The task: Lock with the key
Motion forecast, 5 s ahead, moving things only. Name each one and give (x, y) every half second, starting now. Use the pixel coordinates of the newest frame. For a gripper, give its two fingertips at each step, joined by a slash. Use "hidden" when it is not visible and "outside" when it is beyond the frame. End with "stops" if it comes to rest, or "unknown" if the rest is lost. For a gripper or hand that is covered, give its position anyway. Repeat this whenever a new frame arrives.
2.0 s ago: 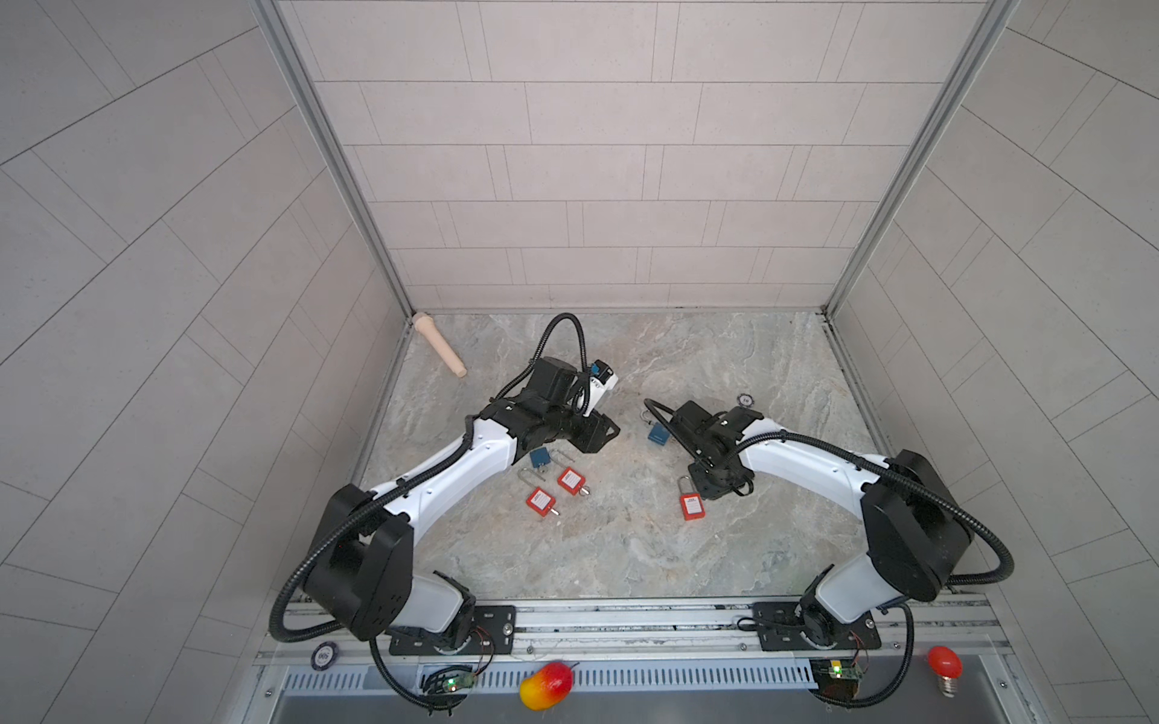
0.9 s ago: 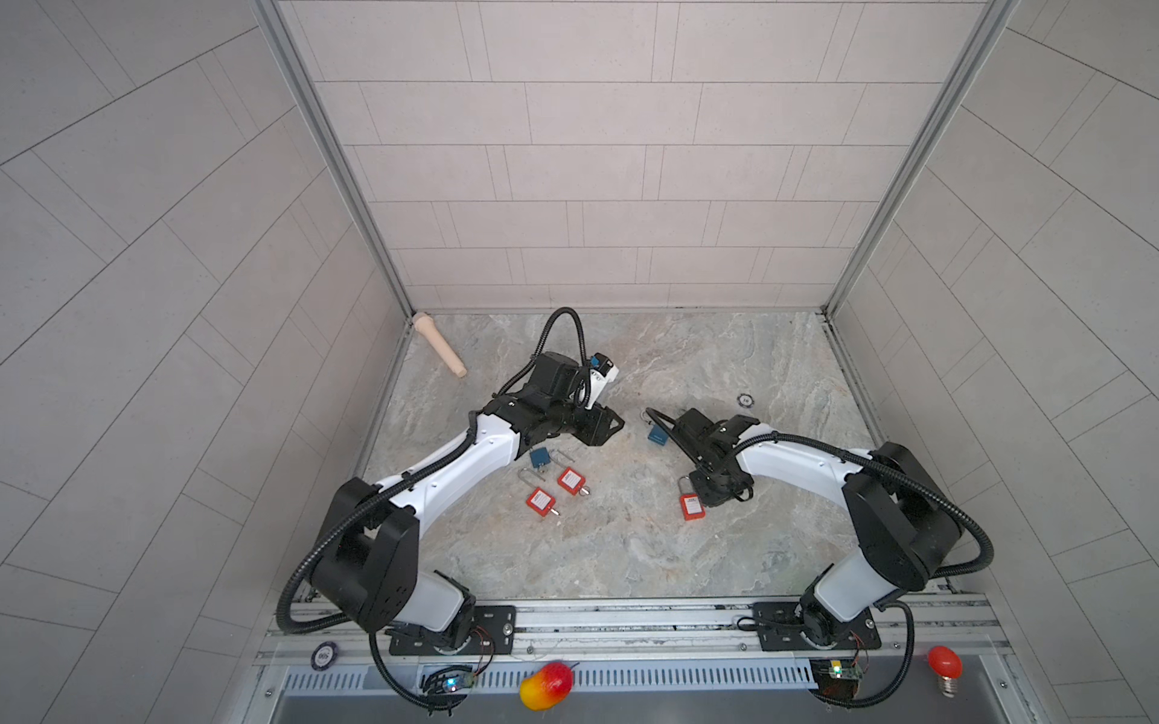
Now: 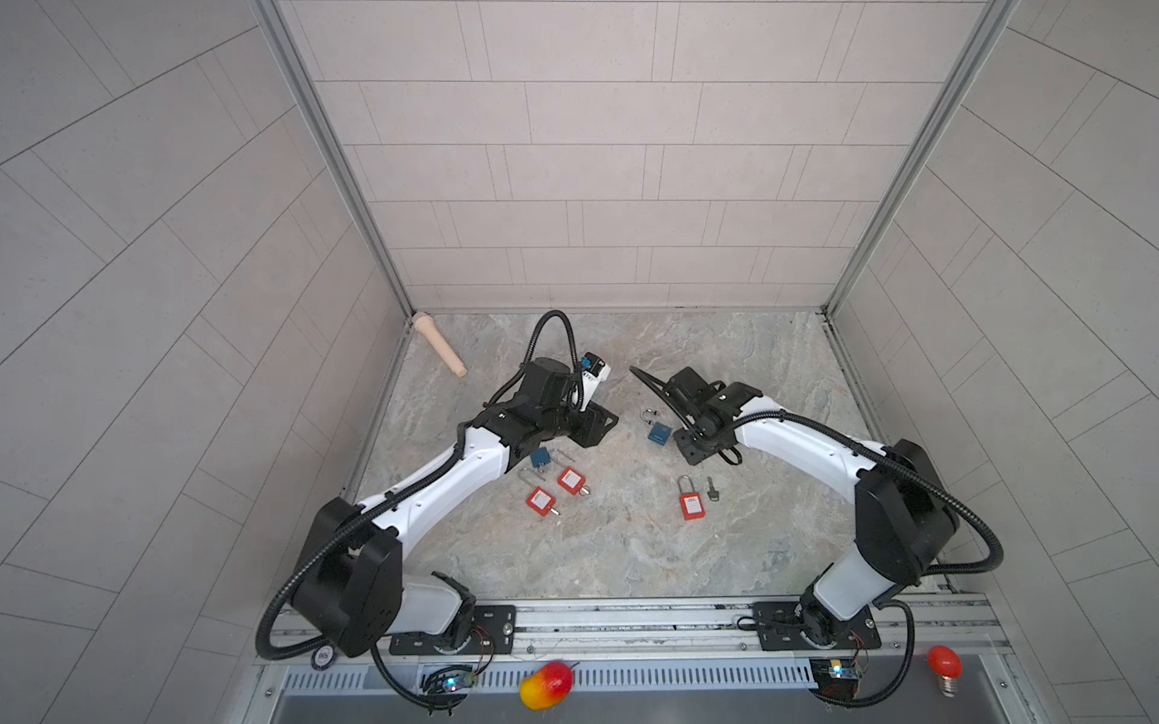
red padlock: hidden (694, 440) (694, 440) (694, 440) (692, 435) (691, 440) (692, 460) (693, 463) (696, 461) stops
left gripper: (608, 411)/(616, 422) (604, 409)/(610, 420) (602, 411)/(607, 422) (604, 411)/(609, 422) (611, 406)/(620, 422) (627, 404)/(639, 428) (652, 421)/(657, 442) (672, 440)/(673, 452) (676, 444)/(676, 451) stops
right gripper: (686, 460)/(704, 454) (683, 442)/(704, 433) (684, 443)/(704, 432) (686, 445)/(703, 434) (687, 442)/(701, 431) (691, 451)/(701, 438) (696, 477)/(705, 458) (697, 481)/(706, 461) (700, 478)/(709, 458) (704, 473)/(712, 455) (708, 469)/(715, 451)

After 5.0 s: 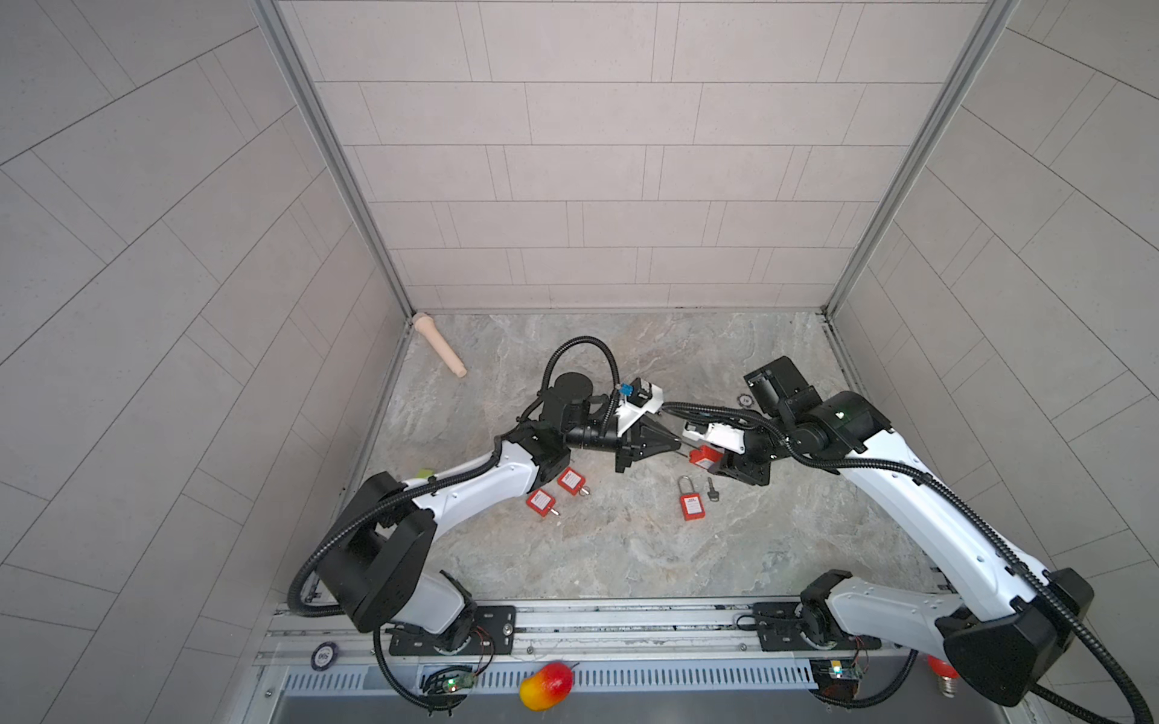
right gripper: (708, 469)/(715, 451) (708, 472)/(714, 455) (707, 475)/(713, 458) (700, 473)/(709, 455) (701, 474)/(710, 456) (702, 467)/(711, 449) (702, 463)/(711, 445) (701, 461)/(710, 443) (705, 457)/(718, 440) (722, 452)/(736, 439) (732, 454)/(739, 447)

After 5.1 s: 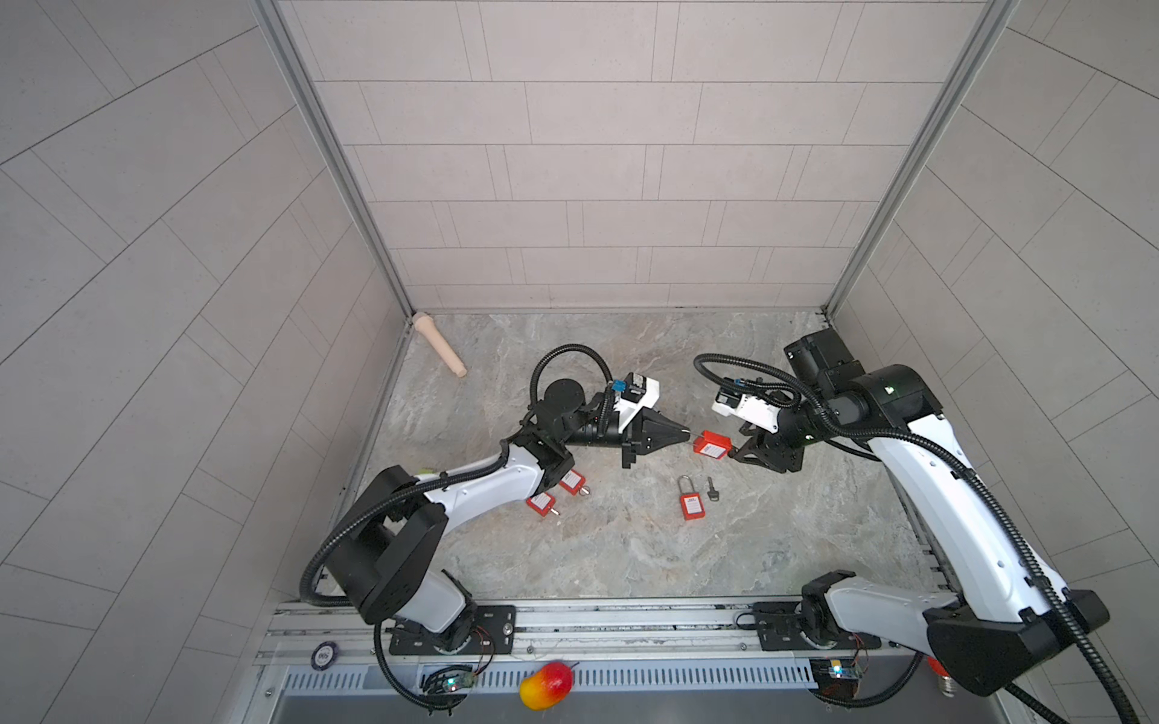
red padlock: (708, 443) (708, 440) (708, 437) (707, 440) (699, 445) (694, 446) (691, 447) (691, 446) (684, 451) (671, 461) (657, 470)
left gripper: (692, 431)/(692, 436) (692, 429)/(692, 435) (692, 427)/(692, 433) (690, 430)/(690, 435) (681, 432)/(681, 438) (675, 434)/(675, 439) (673, 434)/(673, 440) (674, 433)/(674, 439) (670, 438)/(669, 443) (660, 447)/(659, 453) (650, 456)/(649, 462)

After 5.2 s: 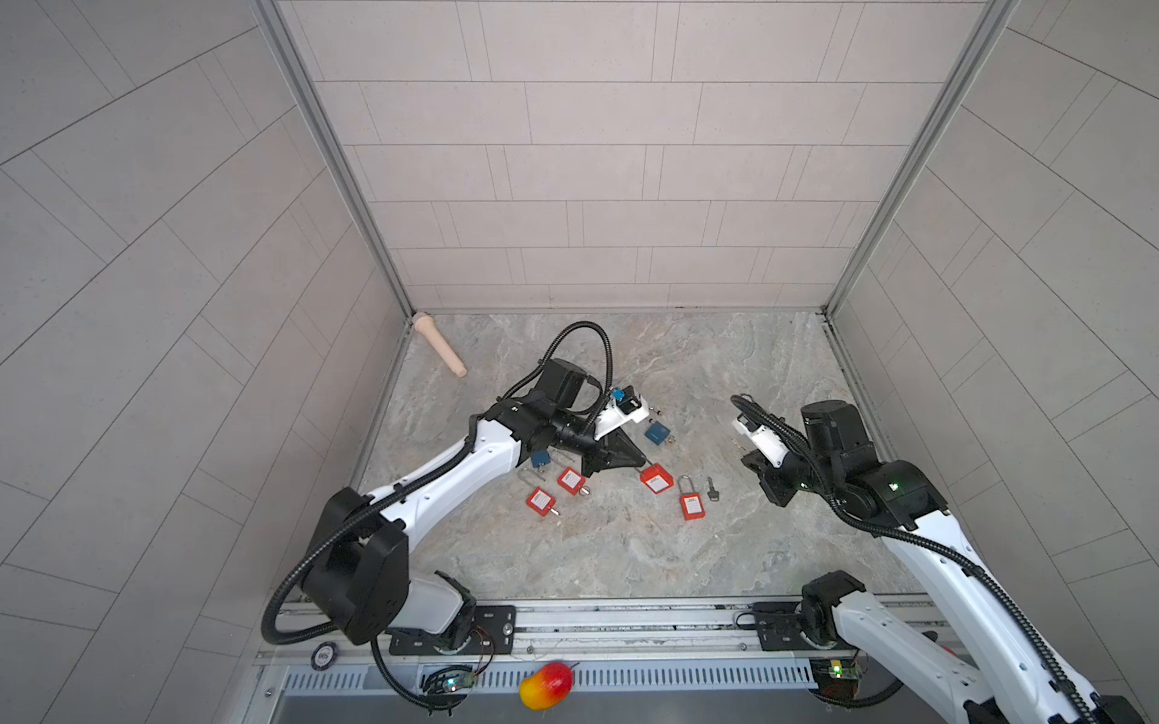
red padlock: (652, 474) (651, 487) (650, 500) (648, 512) stops
left gripper: (646, 460)/(645, 465) (648, 472)/(645, 475) (649, 484)/(645, 486) (650, 496)/(645, 496) (654, 489)/(643, 491) (641, 453)/(627, 456) (603, 413)/(590, 425) (583, 413)/(570, 430) (580, 418)/(568, 435) stops
right gripper: (741, 462)/(744, 456) (726, 477)/(730, 472) (712, 493)/(715, 487) (697, 509)/(701, 503) (694, 516)/(697, 510) (690, 519)/(694, 514) (666, 516)/(672, 510) (649, 509)/(655, 506) (651, 513)/(658, 511) (661, 510)/(668, 508) (663, 509)/(671, 507)

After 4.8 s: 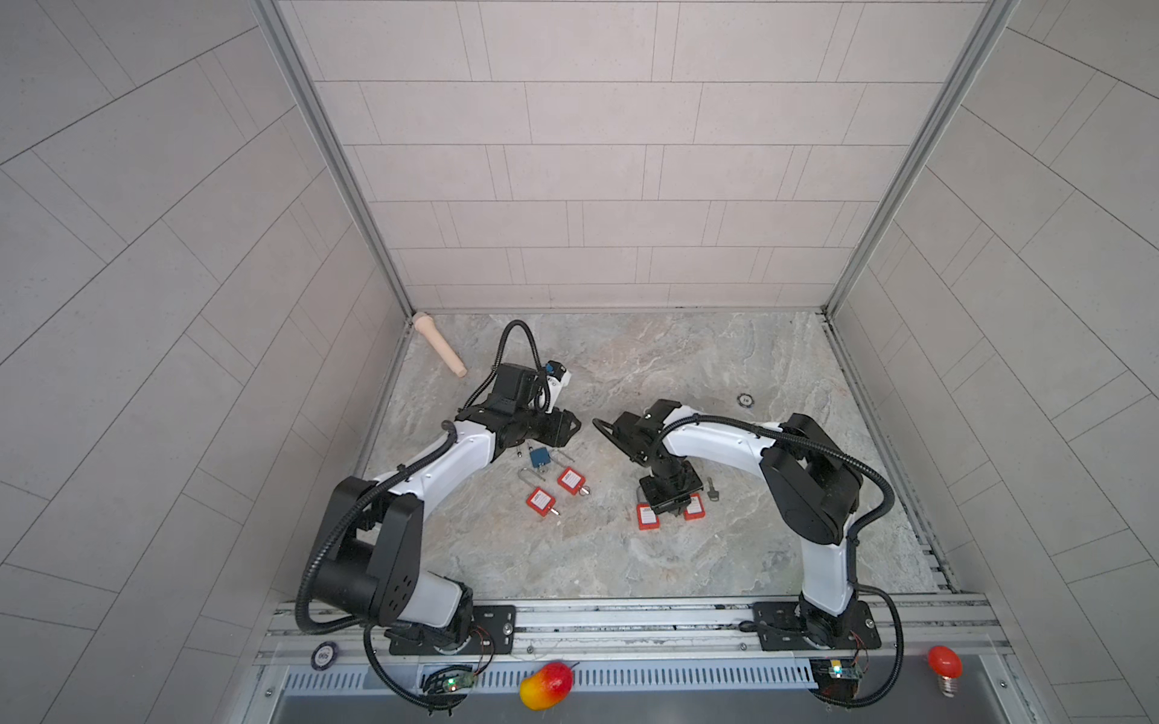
left gripper: (581, 422)/(569, 438) (580, 423)/(568, 440) (578, 425)/(567, 441) (578, 425)/(567, 442) (578, 424)/(567, 441) (577, 422)/(567, 439) (579, 422)/(570, 438) (583, 422)/(574, 438) (588, 420)/(579, 437) (583, 420)/(587, 435) (595, 413)/(608, 434)
right gripper: (663, 509)/(670, 507) (662, 510)/(672, 507) (661, 512)/(673, 507) (656, 504)/(674, 497) (653, 473)/(674, 467) (648, 447)/(669, 440) (646, 441)/(666, 431) (648, 440)/(666, 429) (648, 441)/(664, 430) (647, 434)/(661, 425) (649, 446)/(658, 434)

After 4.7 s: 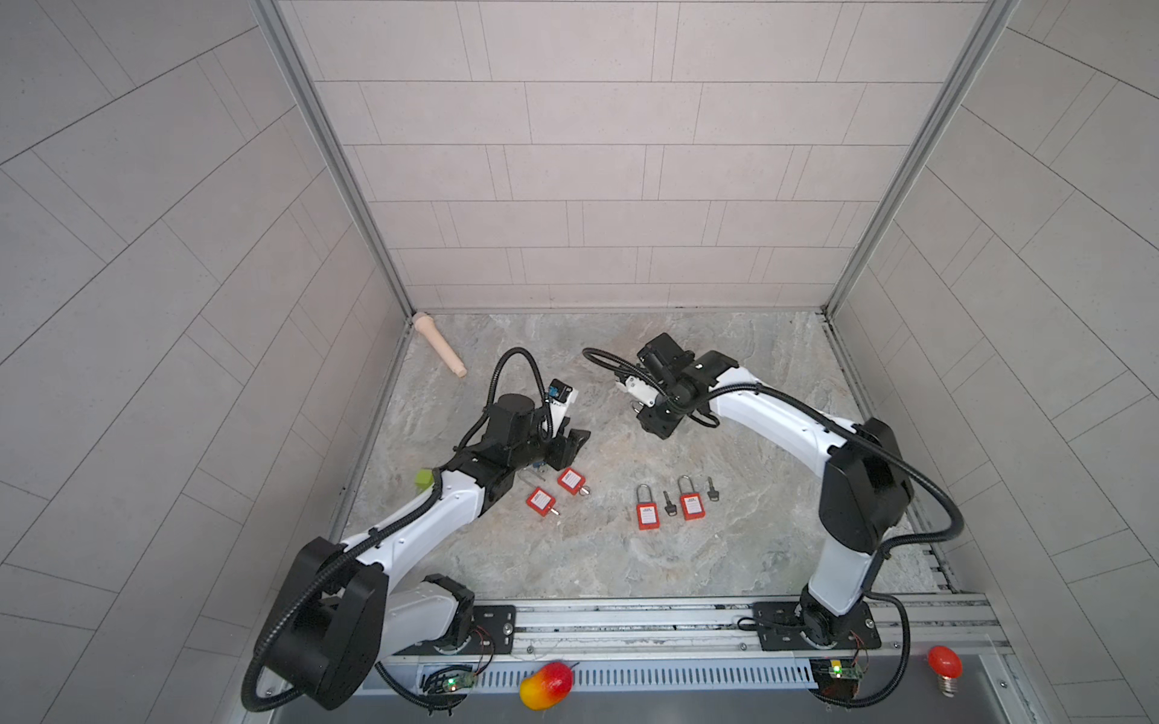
blue padlock: hidden (648, 443) (648, 446) (648, 450) (652, 457) (663, 467) (669, 466) stops
left gripper: (578, 420)/(590, 434) (607, 409)/(619, 434) (628, 429)/(636, 447) (633, 439)/(636, 449) (640, 450)/(640, 455) (650, 461)/(650, 467) (656, 459)/(656, 464) (659, 461)/(659, 466) (652, 453)/(658, 470) (653, 463)/(654, 470) (655, 466)/(655, 472)
right gripper: (646, 429)/(659, 422) (650, 458)/(657, 442) (650, 462)/(657, 444) (650, 466)/(657, 448) (657, 471)/(665, 455) (674, 477)/(683, 465) (673, 484)/(685, 466) stops

